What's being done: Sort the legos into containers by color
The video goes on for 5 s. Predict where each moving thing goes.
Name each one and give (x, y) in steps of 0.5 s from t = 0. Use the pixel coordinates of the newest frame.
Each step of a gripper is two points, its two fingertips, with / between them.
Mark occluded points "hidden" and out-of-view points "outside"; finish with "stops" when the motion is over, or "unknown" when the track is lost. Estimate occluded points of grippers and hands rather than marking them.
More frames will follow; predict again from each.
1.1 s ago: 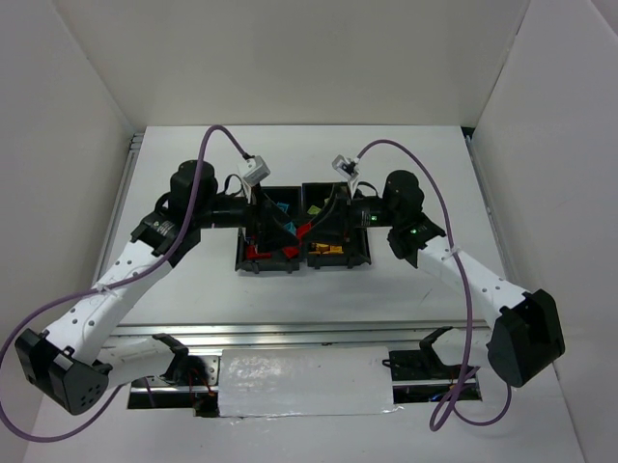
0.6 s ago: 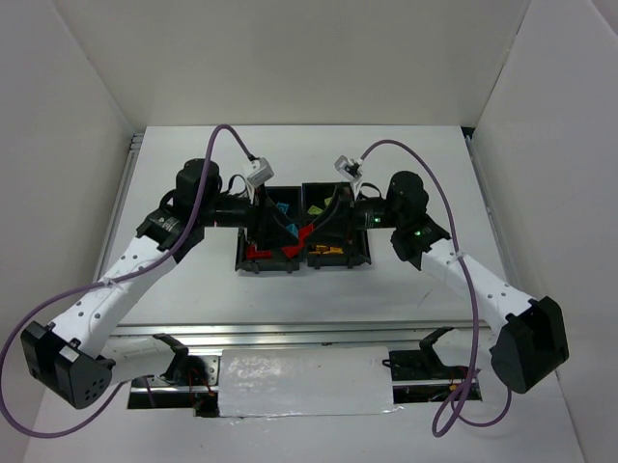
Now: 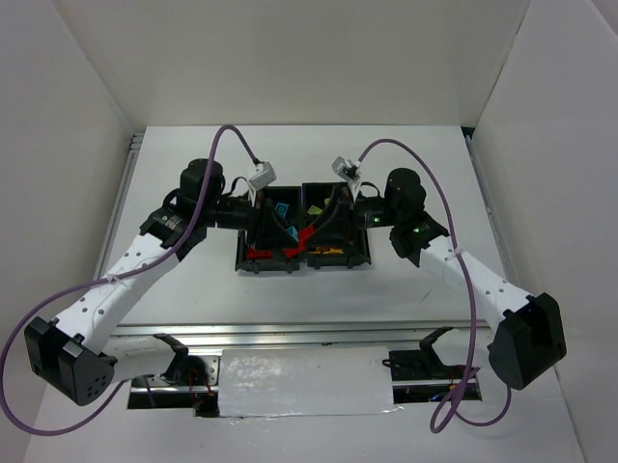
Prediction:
blue square lego brick: (292, 232) (279, 190) hidden hidden (268, 208) stops
red lego piece: (306, 234) (303, 234) (324, 201) (326, 201) (323, 204) (307, 215) (276, 231) (275, 236) (275, 236) (276, 235) (276, 244)
robot's left gripper: (294, 233)/(297, 243) (281, 194)/(287, 202) (255, 187)/(268, 185) (257, 195)/(270, 193) (255, 198)/(279, 194) (197, 180)/(231, 170) (171, 205)/(207, 195) stops
robot's right gripper: (305, 242)/(304, 234) (306, 239)/(308, 232) (324, 203)/(332, 199) (329, 200)/(337, 199) (326, 204)/(334, 202) (313, 215)/(323, 216) (272, 228)/(283, 229) (274, 232)/(285, 233) (275, 233)/(286, 234) (276, 230)/(287, 231) (263, 231)/(293, 233)

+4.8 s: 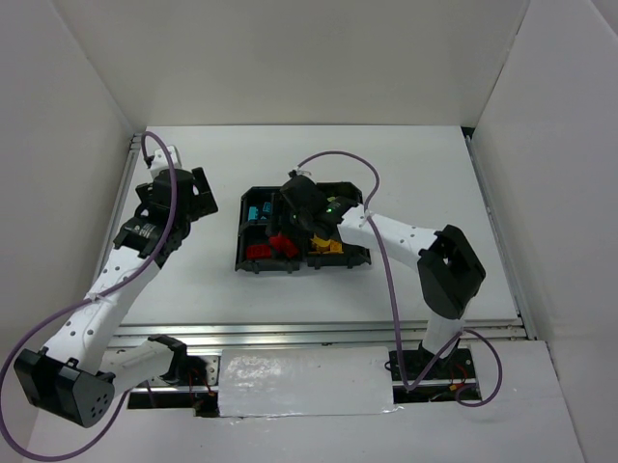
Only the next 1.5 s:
robot's left gripper: (169, 206)/(204, 196) (157, 203)/(192, 190) (126, 207)/(165, 190) (107, 243)/(147, 225)
robot's right gripper: (267, 232)/(290, 233) (294, 205)/(328, 205) (431, 201)/(470, 210) (465, 239)/(501, 248)

